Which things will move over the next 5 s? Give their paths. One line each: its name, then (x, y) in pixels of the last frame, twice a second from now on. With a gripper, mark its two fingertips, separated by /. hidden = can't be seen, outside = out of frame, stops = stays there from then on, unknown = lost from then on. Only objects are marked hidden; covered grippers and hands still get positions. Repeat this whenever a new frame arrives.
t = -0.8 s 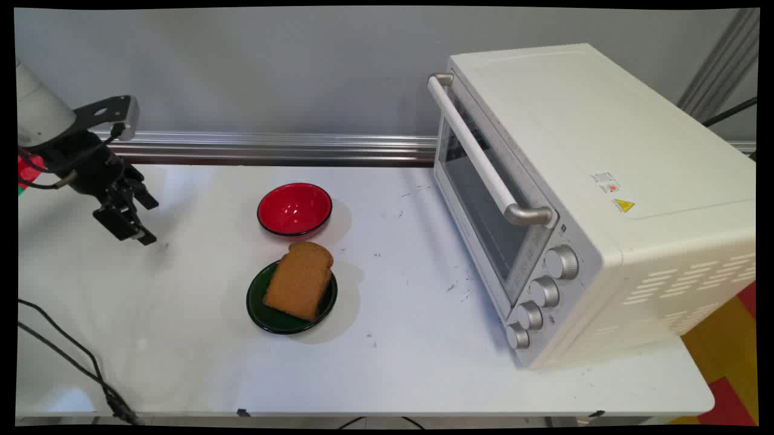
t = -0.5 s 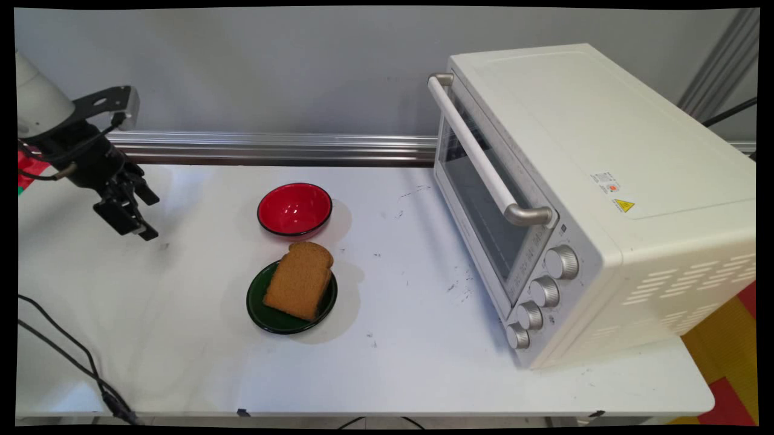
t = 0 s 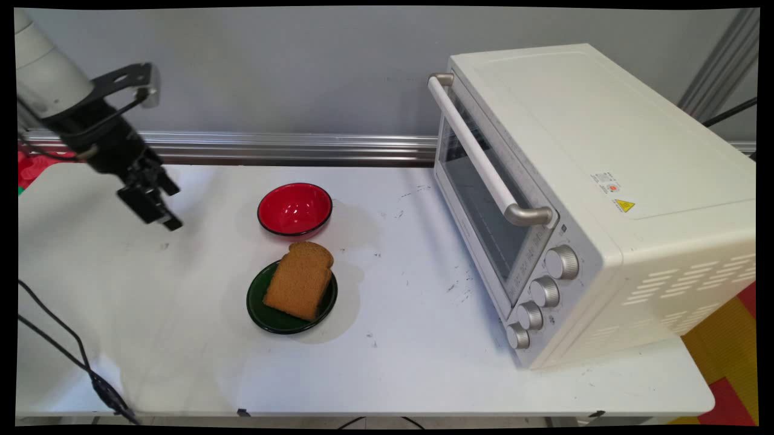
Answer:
toaster oven door with handle: (484, 186) (484, 186) (484, 186) (484, 186) (484, 186) (484, 186) (484, 186) (484, 186) (483, 186) (480, 188) (463, 196)
black robot gripper: (178, 226)/(175, 190) (259, 184)/(255, 164) (343, 139)/(336, 129) (413, 101)/(405, 93) (451, 88)/(442, 82) (459, 92)/(451, 85) (461, 100)/(454, 94) (471, 114)/(463, 107) (479, 127)/(472, 120) (477, 144)/(471, 135) (448, 160)/(442, 152)

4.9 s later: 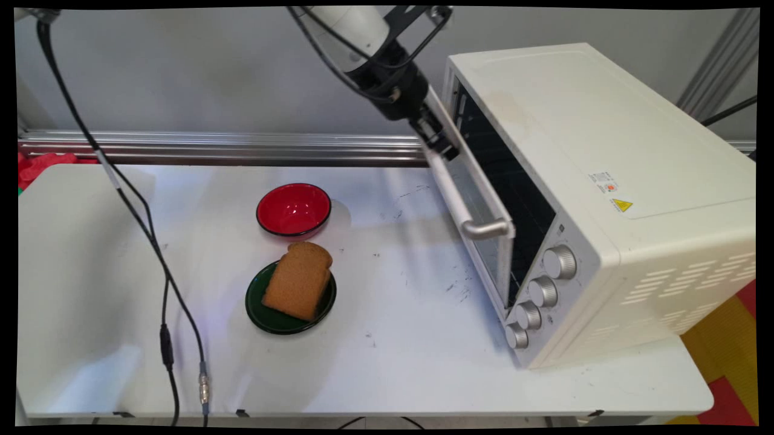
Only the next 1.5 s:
toaster oven door with handle: (467, 195) (441, 202) (426, 213) (417, 222)
black robot gripper: (453, 157)/(447, 149) (411, 181)/(407, 171) (386, 202)/(382, 191) (372, 219)/(369, 207)

